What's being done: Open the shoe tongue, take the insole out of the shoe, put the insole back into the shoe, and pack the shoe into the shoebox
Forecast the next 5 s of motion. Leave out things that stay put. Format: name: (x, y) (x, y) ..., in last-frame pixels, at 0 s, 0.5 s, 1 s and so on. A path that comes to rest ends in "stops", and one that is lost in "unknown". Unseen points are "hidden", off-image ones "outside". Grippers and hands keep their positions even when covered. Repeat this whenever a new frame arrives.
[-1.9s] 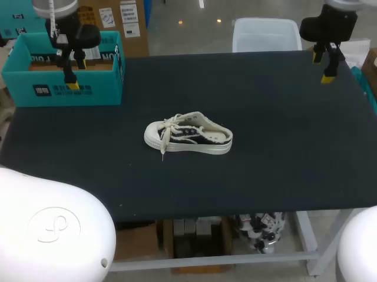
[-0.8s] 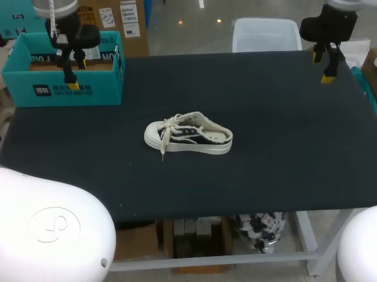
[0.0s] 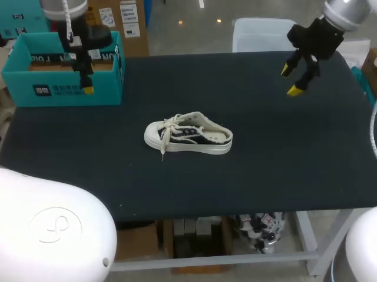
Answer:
robot's left gripper: (91, 79) (95, 84) (99, 88) (112, 91) (122, 92) (129, 94) (139, 100) (145, 102) (156, 103) (162, 104) (170, 107)
robot's right gripper: (289, 81) (273, 98) (271, 105) (260, 109) (248, 118) (239, 129) (234, 135) (228, 139) (222, 143) stops

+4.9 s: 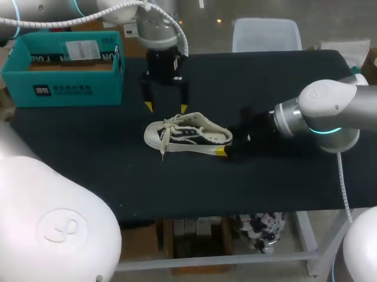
robot's left gripper: (167, 106) (183, 112) (190, 118) (193, 124) (194, 128) (190, 126) (178, 121) (157, 117) (158, 111) (173, 102) (174, 105)

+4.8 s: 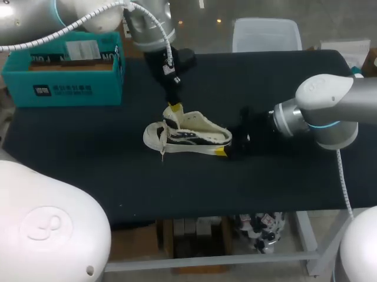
robot's left gripper: (176, 106) (178, 105) (186, 112) (189, 124) (189, 134) (190, 138) (192, 140) (192, 142) (191, 141) (191, 139) (191, 135)

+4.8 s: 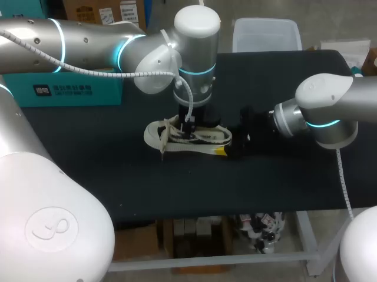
blue and white insole: (190, 136) (191, 135) (191, 134) (192, 133) (197, 127) (200, 118) (202, 108) (203, 98) (192, 93) (179, 92) (166, 95)
robot's left gripper: (191, 137) (192, 133) (193, 131) (194, 130) (201, 121) (201, 114) (201, 101) (199, 92) (196, 86) (166, 91) (148, 92)
robot's right gripper: (221, 143) (222, 142) (222, 142) (223, 142) (222, 142) (222, 143) (222, 143) (223, 142) (235, 136) (237, 112) (230, 102)

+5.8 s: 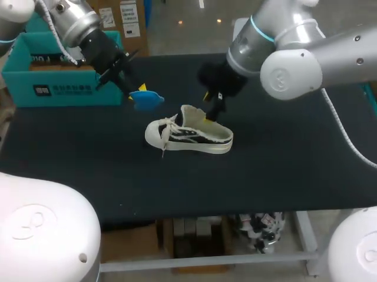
black and white canvas shoe: (188, 133) (188, 133) (188, 133) (190, 132) (199, 129) (206, 129) (202, 131) (202, 136) stops
blue and white insole: (146, 100) (134, 107) (133, 110) (136, 111) (144, 107) (153, 103) (161, 102) (163, 102) (172, 114) (179, 128) (181, 133)
robot's left gripper: (144, 95) (131, 103) (128, 107) (134, 107) (143, 103) (152, 98) (161, 96) (162, 96) (173, 108) (181, 125) (182, 127)
robot's right gripper: (208, 108) (200, 111) (197, 113) (199, 112) (208, 109) (216, 112) (212, 116) (211, 121) (222, 123) (222, 124) (226, 125)

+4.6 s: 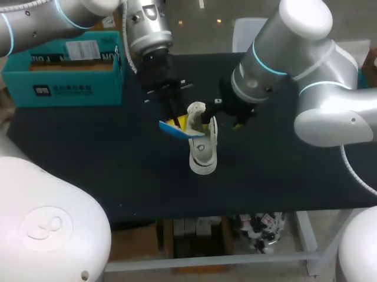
blue and white insole: (180, 130) (181, 134) (183, 138) (182, 139) (185, 139) (185, 139) (188, 140) (190, 139) stops
robot's left gripper: (181, 125) (184, 129) (183, 131) (182, 132) (185, 132) (185, 133) (186, 133) (189, 134) (190, 133) (180, 135) (180, 130)
robot's right gripper: (222, 124) (228, 124) (233, 122) (234, 125) (231, 133) (221, 136) (213, 133) (213, 135) (211, 134) stops

